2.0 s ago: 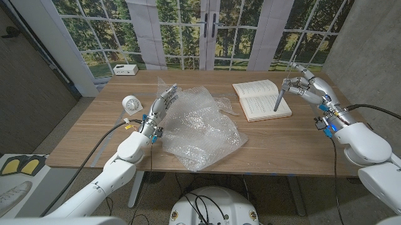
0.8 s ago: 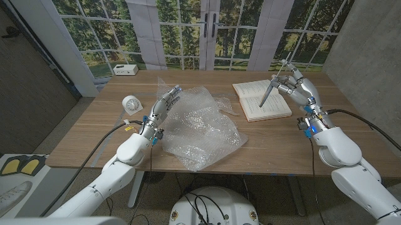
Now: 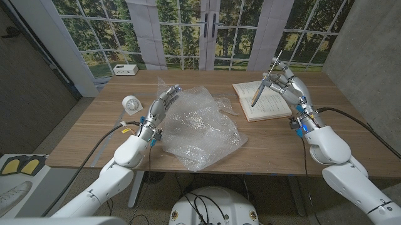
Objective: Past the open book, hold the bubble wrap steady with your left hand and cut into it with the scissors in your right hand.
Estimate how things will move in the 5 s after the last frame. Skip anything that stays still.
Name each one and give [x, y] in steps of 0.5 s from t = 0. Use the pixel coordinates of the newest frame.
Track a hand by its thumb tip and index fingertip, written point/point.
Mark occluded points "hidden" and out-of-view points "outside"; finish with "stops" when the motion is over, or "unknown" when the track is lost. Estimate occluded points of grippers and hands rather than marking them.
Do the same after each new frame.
grey-handled screwdriver: [264, 83] [259, 83] [255, 85] [250, 87] [246, 89] [243, 90] [240, 90] [237, 90] [234, 90] [232, 90] [229, 90]
left: [178, 96]/[178, 86] [176, 96]/[178, 86] [177, 96]/[179, 87] [178, 96]/[180, 87] [179, 96]/[182, 88] [180, 97]/[183, 89] [181, 97]/[183, 89] [182, 98]/[184, 89] stops
right: [264, 83]/[264, 75] [259, 83]/[259, 75] [254, 85]/[255, 76] [249, 87]/[250, 78] [245, 89]/[246, 79] [242, 90]/[244, 80] [239, 91]/[240, 80] [235, 91]/[237, 80] [233, 91]/[234, 80] [231, 91]/[232, 80] [229, 91]/[229, 80]

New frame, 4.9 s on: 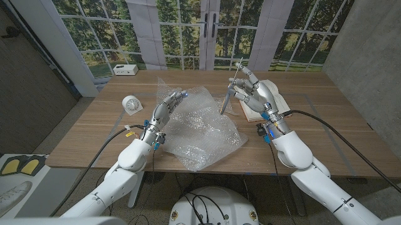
grey-handled screwdriver: [230, 90] [227, 91] [225, 91] [224, 92] [223, 92] [223, 93] stops
left: [182, 99]/[185, 91] [182, 99]/[185, 91] [184, 99]/[189, 91] [190, 100]/[194, 93] [194, 104]/[198, 95] [198, 106]/[203, 98] [201, 108]/[206, 101] [202, 109]/[208, 101] [202, 109]/[209, 101] [204, 109]/[211, 101] [208, 111]/[214, 103]
right: [229, 91]/[230, 80] [226, 91]/[227, 80] [224, 91]/[225, 80] [223, 92]/[224, 81] [222, 92]/[223, 81] [222, 93]/[222, 81] [221, 93]/[222, 82] stops

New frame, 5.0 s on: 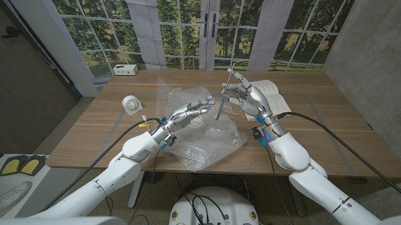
grey-handled screwdriver: [223, 96] [223, 96] [222, 96] [222, 96] [221, 96] [221, 96] [220, 97] [219, 97] [217, 98] [216, 99] [214, 99]
left: [208, 111]/[214, 103] [211, 111]/[218, 104] [212, 112]/[219, 104] [213, 113]/[220, 106] [214, 114]/[221, 107] [216, 115]/[222, 108] [215, 115]/[222, 108] [214, 116]/[222, 109] [216, 116]/[222, 109] [217, 116]/[222, 110] [219, 115]/[222, 111]
right: [222, 96]/[222, 85] [222, 97]/[222, 86] [221, 97]/[221, 86] [220, 97]/[221, 86] [220, 97]/[221, 86] [220, 97]/[221, 86] [219, 98]/[219, 86] [217, 99]/[218, 87] [216, 100]/[217, 88] stops

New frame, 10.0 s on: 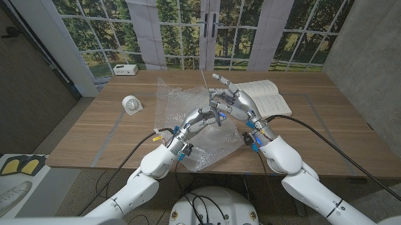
grey-handled screwdriver: [212, 101] [212, 102] [214, 101] [215, 101] [215, 101] [216, 100] [216, 100] [216, 99] [215, 98] [212, 95] [210, 93]
left: [224, 118]/[221, 111] [224, 118]/[220, 111] [225, 117]/[220, 111] [225, 116]/[220, 111] [224, 115]/[219, 110] [224, 115]/[219, 110] [224, 114]/[219, 109] [224, 114]/[218, 109] [223, 112]/[217, 108] [220, 110]/[215, 105] [217, 107]/[212, 105]
right: [211, 103]/[211, 91] [211, 103]/[211, 91] [214, 103]/[212, 91] [214, 103]/[213, 91] [215, 102]/[214, 91] [216, 101]/[215, 91] [216, 99]/[216, 89] [217, 97]/[218, 87] [221, 94]/[221, 83] [228, 92]/[227, 82] [230, 91]/[229, 82]

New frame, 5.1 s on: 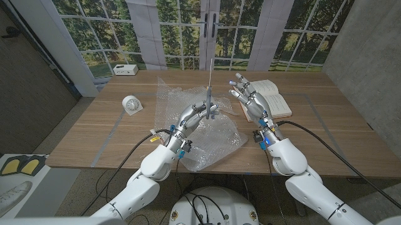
grey-handled screwdriver: [209, 93] [207, 92] [206, 93] [201, 93] [196, 93] [188, 91] [180, 89] [173, 87] stops
left: [216, 107]/[212, 104] [213, 106]/[209, 104] [208, 104]/[204, 104] [203, 103]/[200, 104] [199, 103]/[197, 105] [192, 99]/[191, 104] [185, 95]/[183, 102] [179, 91]/[177, 100] stops
right: [231, 91]/[230, 83] [231, 92]/[229, 83] [230, 91]/[228, 83] [230, 91]/[228, 83] [230, 91]/[228, 83] [231, 89]/[229, 81] [231, 88]/[230, 80] [232, 87]/[231, 79] [232, 86]/[231, 79] [233, 86]/[232, 79] [237, 86]/[236, 78]

